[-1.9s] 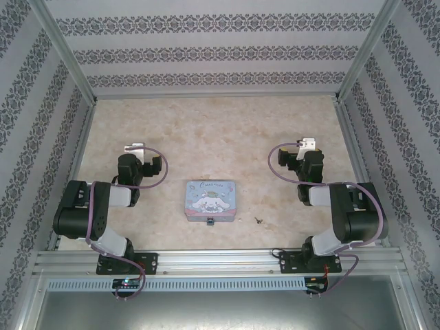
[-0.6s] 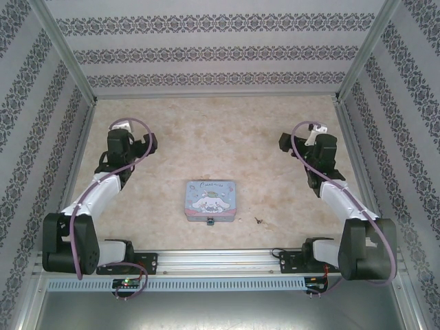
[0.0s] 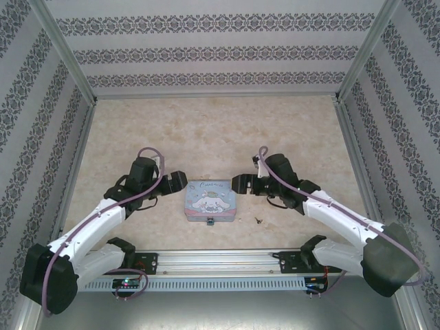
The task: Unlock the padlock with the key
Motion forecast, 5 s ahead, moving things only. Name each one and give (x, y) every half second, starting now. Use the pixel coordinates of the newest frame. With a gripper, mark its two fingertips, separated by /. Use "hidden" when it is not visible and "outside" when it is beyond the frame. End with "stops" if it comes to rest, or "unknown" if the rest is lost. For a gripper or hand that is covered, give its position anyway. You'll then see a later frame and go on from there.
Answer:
blue cartoon tin box: (210, 201) (209, 200) (211, 190) (215, 172) (219, 161) stops
small metal padlock: (210, 222) (209, 222) (212, 211) (217, 192) (219, 180) stops
robot's left gripper: (167, 184)/(185, 179) (178, 199)/(193, 195) (188, 195)/(202, 190) (194, 165)/(209, 160) (193, 162)/(210, 156) (182, 144)/(200, 138) (177, 148)/(195, 138) (181, 154)/(198, 142) stops
robot's right gripper: (233, 183)/(248, 183) (228, 202)/(243, 202) (226, 192)/(234, 193) (229, 161)/(237, 164) (228, 145)/(246, 153) (271, 132)/(286, 146) (252, 194)/(268, 199) (251, 217)/(265, 217) (253, 219)/(266, 217) (256, 221)/(267, 220) (259, 220)/(263, 220)

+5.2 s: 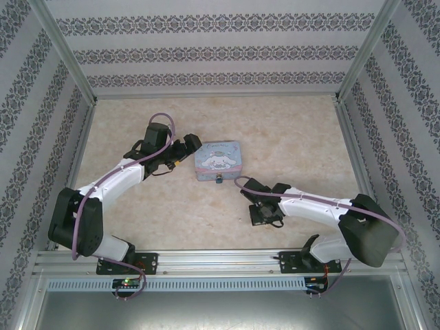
small keys on a ring: hidden hidden hidden hidden (243, 179) (242, 177) (242, 176) (241, 173) (236, 159) (231, 143) (233, 141)
robot's left gripper: (184, 157)/(200, 145) (182, 158)/(199, 146) (180, 160)/(198, 148) (209, 156)/(225, 148) (230, 166)/(240, 162) (237, 170)/(244, 167) (240, 169)/(243, 168) (243, 168)/(244, 168) (234, 152)/(234, 152) (230, 135)/(230, 135) (232, 133)/(232, 133)
robot's right gripper: (260, 219)/(261, 219) (248, 209)/(248, 209) (246, 195)/(246, 195) (248, 180)/(248, 180) (244, 176)/(244, 176) (243, 175)/(244, 175) (244, 175)/(244, 175) (244, 175)/(244, 175) (251, 154)/(260, 158) (241, 135)/(246, 139) (236, 134)/(240, 138)

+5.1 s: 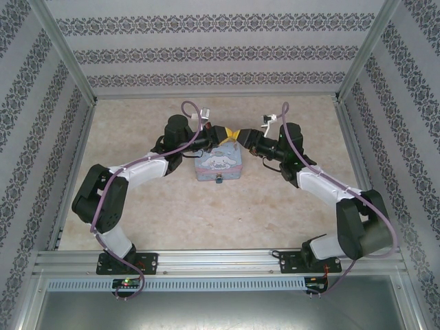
small keys on a ring: (234, 141) (233, 141) (233, 140) (232, 140) (232, 141) (232, 141) (232, 144) (232, 146) (232, 150) (232, 154) (231, 155)
robot's left gripper: (232, 134)/(232, 134) (231, 133)/(231, 133) (231, 131)/(231, 131) (231, 132)/(231, 132) (230, 132)/(230, 132) (230, 132)/(230, 132) (230, 132)/(230, 132) (223, 138)/(229, 130) (201, 155)/(217, 151) (204, 185)/(218, 186) (210, 186)/(224, 190)
robot's right gripper: (234, 135)/(238, 138) (232, 134)/(235, 137) (231, 136)/(233, 139) (231, 136)/(232, 138) (231, 136)/(232, 138) (231, 138)/(232, 139) (231, 138)/(231, 138) (232, 140)/(232, 140) (234, 149)/(234, 149) (234, 153)/(234, 154) (232, 152)/(232, 152)

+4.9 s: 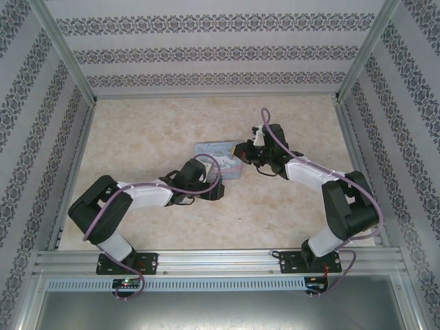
robot's left gripper: (208, 187)/(222, 191) (213, 180)/(226, 184) (214, 175)/(228, 180) (220, 173)/(233, 175) (221, 173)/(231, 171) (222, 173)/(228, 171) (222, 173)/(229, 170) (223, 173)/(233, 171) (223, 174)/(230, 171) (222, 175)/(228, 172) (222, 174)/(225, 172)

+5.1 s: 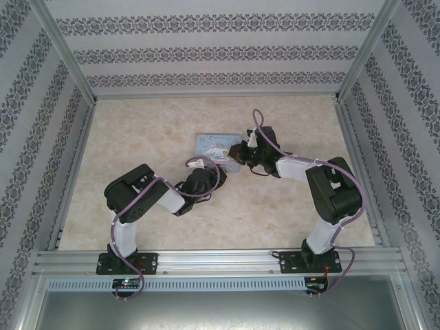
blue cartoon tin box: (218, 153) (219, 153) (223, 154) (223, 153) (225, 151) (225, 150) (225, 150) (225, 150) (224, 148) (223, 146) (222, 145)
small keys on a ring: (226, 155) (232, 157) (241, 176) (241, 186) (238, 182) (235, 178) (233, 175) (232, 173) (231, 171) (229, 169) (229, 166)
robot's left gripper: (222, 174)/(225, 173) (224, 175)/(225, 174) (223, 175)/(224, 175) (225, 173)/(225, 173) (227, 171)/(227, 170) (227, 169)/(228, 169) (227, 169)/(228, 168) (227, 169)/(228, 168) (227, 167)/(227, 167) (225, 165)/(226, 164) (225, 163)/(225, 163)
robot's right gripper: (228, 153)/(228, 153) (234, 149)/(235, 149) (244, 176)/(244, 176) (241, 182)/(242, 182) (239, 180)/(239, 180) (236, 175)/(236, 175) (235, 174)/(236, 174) (235, 172)/(235, 172) (233, 169)/(233, 170) (232, 167)/(232, 167) (232, 164)/(232, 164)

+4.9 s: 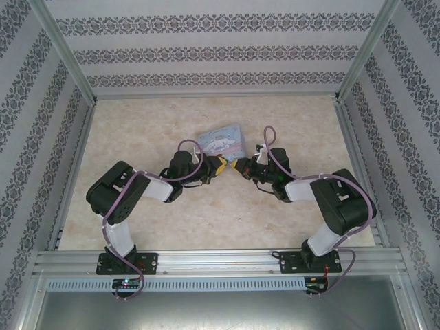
small keys on a ring: (229, 166) (228, 164) (227, 163) (228, 165) (230, 168) (231, 168) (231, 168) (232, 168) (232, 171) (233, 174) (234, 177)
robot's right gripper: (232, 164)/(232, 164) (230, 161)/(230, 161) (229, 160)/(229, 160) (232, 166)/(232, 167) (232, 166)/(233, 166) (233, 168)/(233, 168) (234, 167)/(234, 167) (233, 165)/(233, 165) (233, 167)/(233, 167) (236, 171)/(236, 171) (235, 173)/(235, 173)

